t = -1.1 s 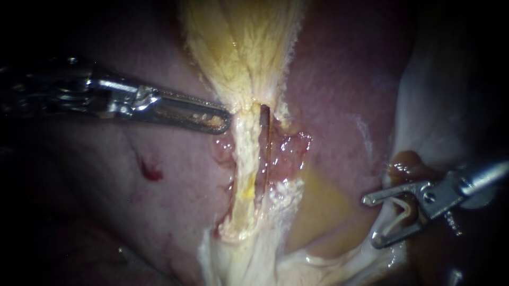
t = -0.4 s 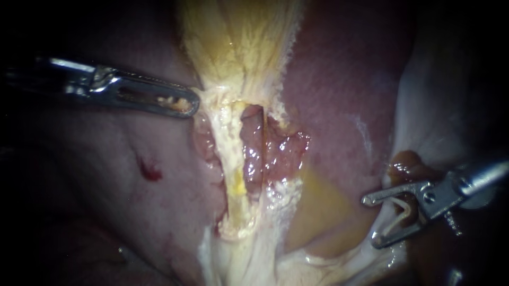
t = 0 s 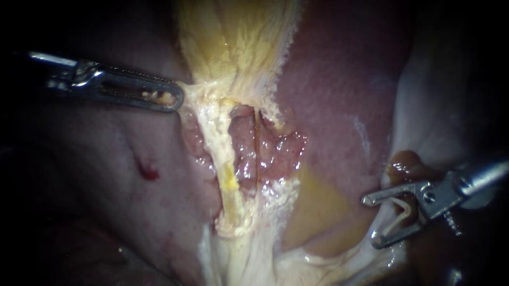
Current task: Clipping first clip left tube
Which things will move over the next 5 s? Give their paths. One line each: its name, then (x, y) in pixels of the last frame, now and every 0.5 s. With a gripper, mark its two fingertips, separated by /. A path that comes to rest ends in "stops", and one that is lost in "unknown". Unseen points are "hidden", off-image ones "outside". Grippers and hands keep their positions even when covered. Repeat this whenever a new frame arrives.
white surgical clip: (392, 213) (367, 212) (312, 201) (276, 190) (265, 187) (256, 188) (242, 195) (229, 206) (218, 217) (218, 225) (218, 224)
pale cystic duct tube: (224, 162) (224, 163) (224, 163) (224, 163) (225, 163) (225, 163) (223, 165) (220, 168) (217, 172) (215, 176) (217, 176)
right gripper: (363, 200)/(374, 244) (337, 199)/(348, 245) (284, 185)/(286, 232) (251, 174)/(251, 219) (241, 170)/(241, 214) (232, 171)/(233, 215) (218, 180)/(219, 222) (202, 191)/(204, 233) (189, 203)/(194, 244) (187, 211)/(194, 255) (188, 212)/(194, 251)

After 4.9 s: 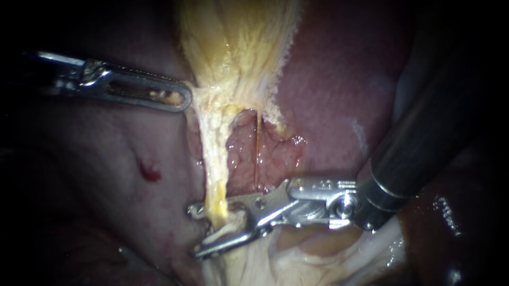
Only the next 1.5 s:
right gripper: (188, 210)/(196, 254) (187, 218)/(190, 241) (186, 223)/(186, 229) (184, 218)/(184, 225)

